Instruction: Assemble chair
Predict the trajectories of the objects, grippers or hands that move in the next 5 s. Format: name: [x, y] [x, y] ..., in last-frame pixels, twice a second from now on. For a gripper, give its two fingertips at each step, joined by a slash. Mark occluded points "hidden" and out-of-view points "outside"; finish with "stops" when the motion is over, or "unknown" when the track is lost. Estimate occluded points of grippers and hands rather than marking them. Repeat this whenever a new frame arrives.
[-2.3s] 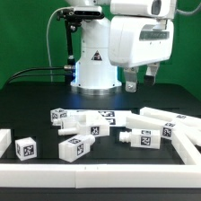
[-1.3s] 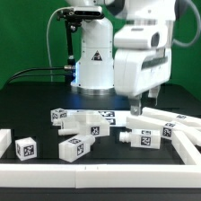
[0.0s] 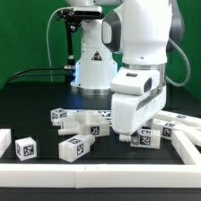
white threaded chair leg: [141, 139] [128, 124] [109, 109] [70, 102] [59, 102] [43, 102] [34, 112] [28, 121] [30, 123] [31, 124] [31, 124]
gripper: [138, 143]/[145, 136] [124, 127]/[129, 122] [114, 113]/[120, 110] [57, 107]/[67, 103] [48, 104]/[59, 101] [36, 102]/[47, 99] [23, 114]/[35, 111] [19, 122]/[31, 120] [19, 110]/[47, 105] [45, 105]/[73, 100] [51, 111]/[79, 107]

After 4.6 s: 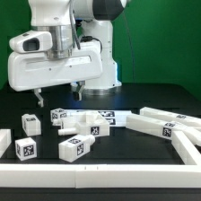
white chair seat: [85, 124] [85, 124] [85, 124] [92, 122] [101, 119] [109, 117] [116, 120] [126, 126] [137, 133] [146, 141] [156, 149]
gripper: [45, 106]/[73, 100] [50, 114]/[77, 110] [50, 124]/[77, 120] [59, 125]/[69, 123] [66, 121]/[67, 121] [88, 111]/[90, 111] [90, 112]/[91, 112] [104, 115]/[105, 115] [120, 117]/[121, 117] [137, 122]/[137, 123] [157, 137]/[158, 138]

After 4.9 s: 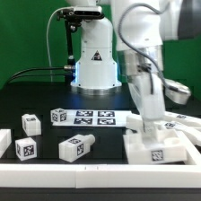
white chair seat: [154, 148] [161, 152] [160, 155] stops
white threaded chair leg: [76, 148] [76, 148] [76, 148] [76, 148] [76, 148] [76, 148] [76, 148] [76, 147] [80, 138] [86, 126] [85, 127]
gripper: [153, 134]/[154, 134] [158, 140]/[158, 140] [157, 139]/[159, 142] [150, 124]/[162, 133] [120, 114]/[135, 120] [105, 114]/[119, 119] [71, 127]/[90, 132] [63, 144]/[83, 150] [74, 137]/[85, 139] [81, 124]/[93, 125] [78, 125]/[90, 126]

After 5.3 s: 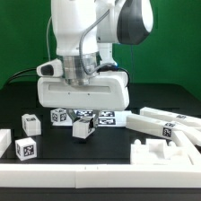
gripper: [79, 126]/[90, 127] [78, 125]/[90, 126] [64, 124]/[91, 124] [71, 130]/[101, 127] [64, 126]/[93, 124] [65, 126]/[94, 125] [61, 126]/[90, 121] [63, 134]/[92, 125] [61, 130]/[91, 125] [55, 132]/[85, 130] [63, 127]/[92, 125]

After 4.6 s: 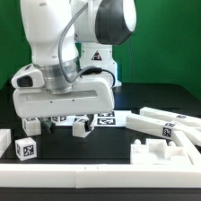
white threaded chair leg: [84, 127] [84, 127] [84, 127] [84, 127] [84, 127] hidden [98, 122] [105, 114] [126, 101] [145, 98] [167, 105]
gripper: [54, 132]/[84, 131] [63, 128]/[92, 125] [65, 127]/[94, 125] [67, 126]/[95, 124] [66, 125]/[94, 126] [72, 126]/[94, 129] [93, 121]/[105, 122] [100, 112]/[114, 112] [125, 91]/[141, 90] [142, 89]/[159, 88] [156, 91]/[173, 90]

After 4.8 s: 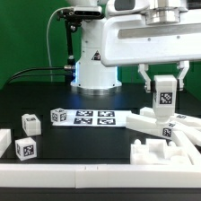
white threaded chair leg: [164, 99] [171, 113] [177, 124] [183, 134] [186, 139] [187, 141] [187, 141] [188, 141] [186, 141] [184, 141] [185, 141]
gripper: [156, 91]/[174, 90] [166, 105]/[183, 104] [162, 111]/[179, 110] [176, 125]/[193, 124] [175, 132]/[192, 132] [179, 134]/[196, 133] [171, 133]/outside [173, 134]/outside [178, 135]/[195, 136] [179, 134]/[189, 137] [171, 132]/[199, 137]

